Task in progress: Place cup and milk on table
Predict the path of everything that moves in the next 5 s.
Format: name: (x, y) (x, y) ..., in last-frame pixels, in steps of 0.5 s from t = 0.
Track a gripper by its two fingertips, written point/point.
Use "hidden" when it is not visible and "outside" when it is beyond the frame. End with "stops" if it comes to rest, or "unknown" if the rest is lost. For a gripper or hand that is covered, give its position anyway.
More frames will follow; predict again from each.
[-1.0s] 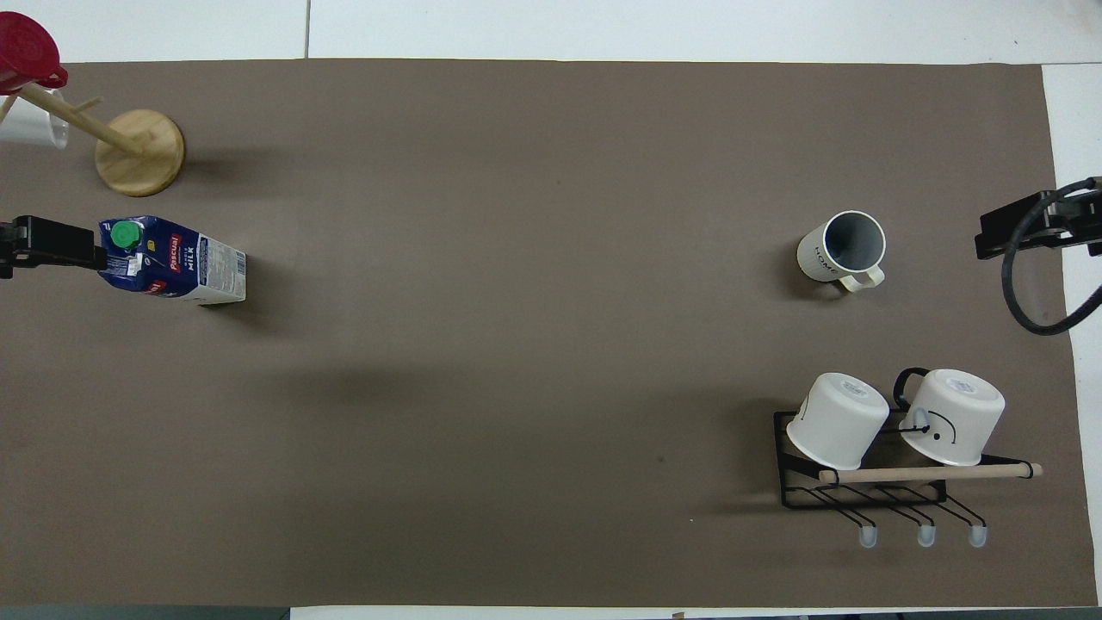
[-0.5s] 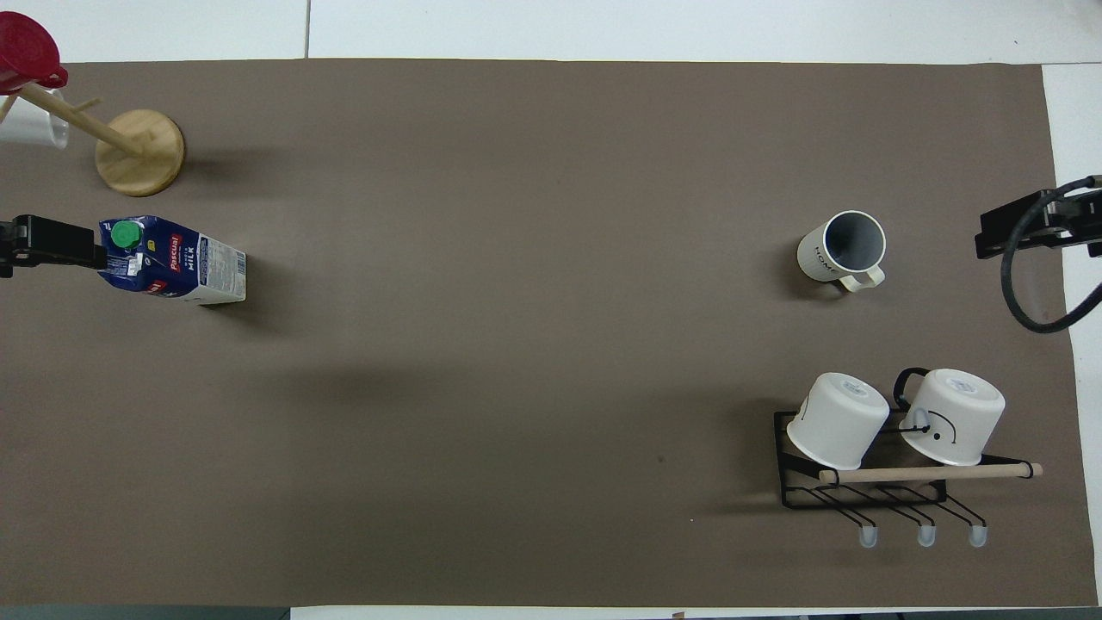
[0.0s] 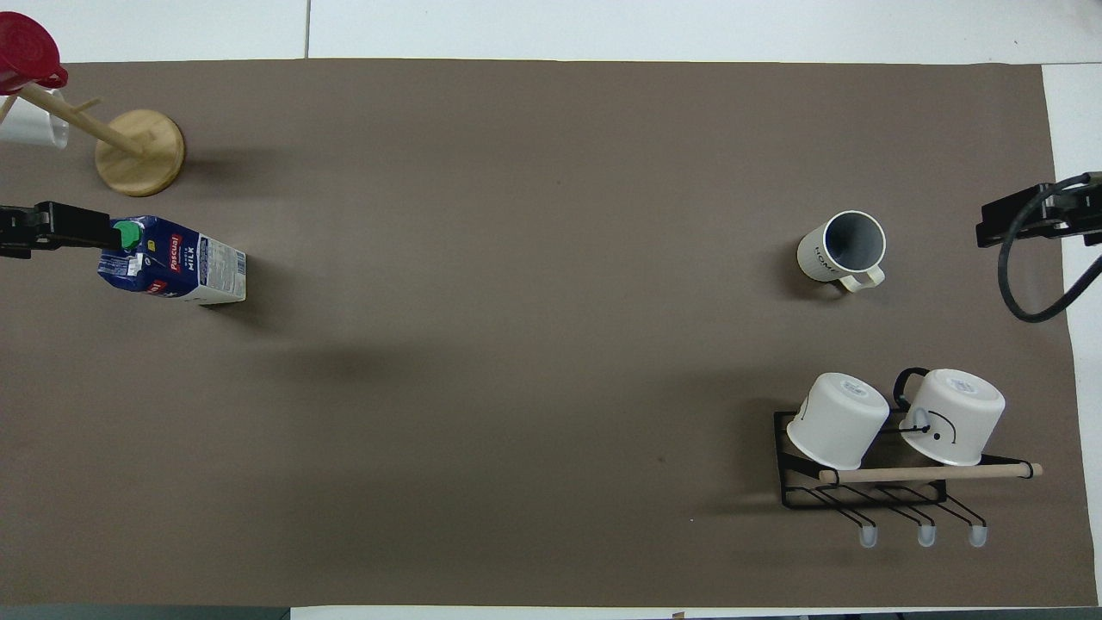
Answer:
blue milk carton: (176, 262) (176, 262) (176, 262) (174, 260) (171, 256) (155, 241) (162, 236) (249, 239) (390, 262) (486, 277) (529, 276)
white cup with grey interior: (842, 250) (842, 250) (842, 250) (841, 250) (830, 244) (724, 234) (640, 267) (612, 282) stops
robot's left gripper: (110, 237)/(25, 246) (175, 240)/(103, 248) (180, 242)/(110, 250) (161, 243)/(124, 248) (156, 240)/(122, 244) (136, 226)/(101, 230) (130, 220)/(93, 224) (223, 217)/(187, 221) (398, 251)/(363, 256) (506, 253)/(472, 260) (533, 257)/(500, 263)
robot's right gripper: (1088, 234)/(987, 236) (1021, 194)/(941, 219) (910, 211)/(849, 235) (887, 222)/(834, 241) (861, 228)/(853, 230) (766, 216)/(763, 217) (641, 267)/(638, 267) (650, 275)/(648, 275) (647, 274)/(635, 275) (783, 250)/(711, 247) (968, 259)/(878, 251)

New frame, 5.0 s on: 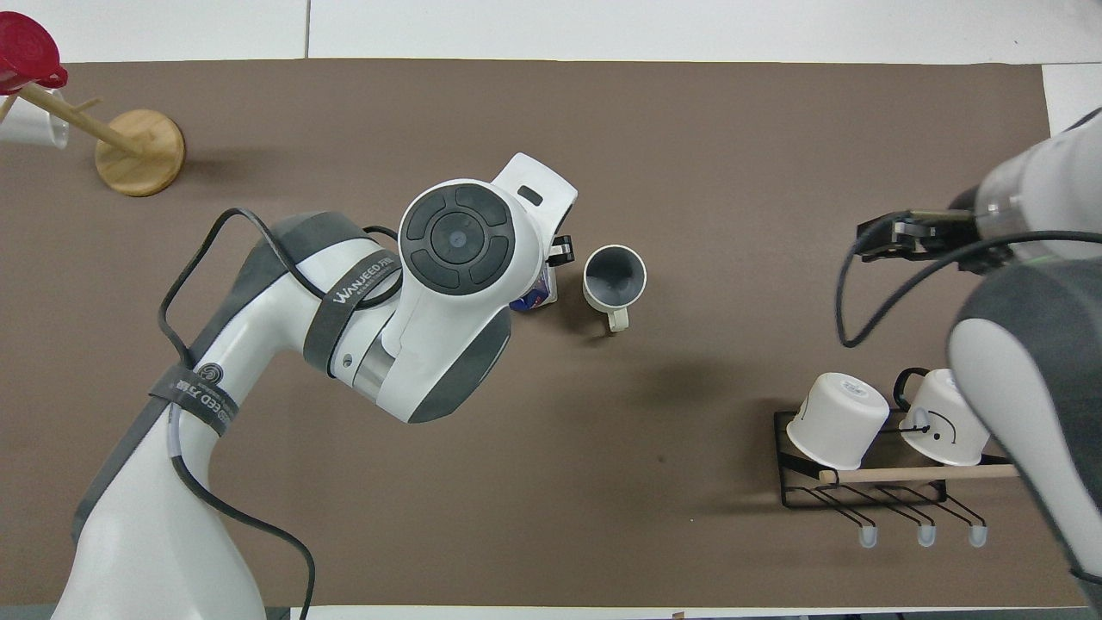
robot's left gripper: (532, 257)/(499, 263) (544, 263)/(511, 269) (563, 261)/(493, 273) (557, 257)/(482, 271) (488, 244)/(411, 263) (300, 209)/(219, 222) (140, 225)/(56, 231) (84, 217)/outside (59, 221)/outside (62, 236)/outside (60, 237)/outside
robot's right gripper: (959, 259)/(870, 251) outside/(1021, 258) outside/(999, 253) stops

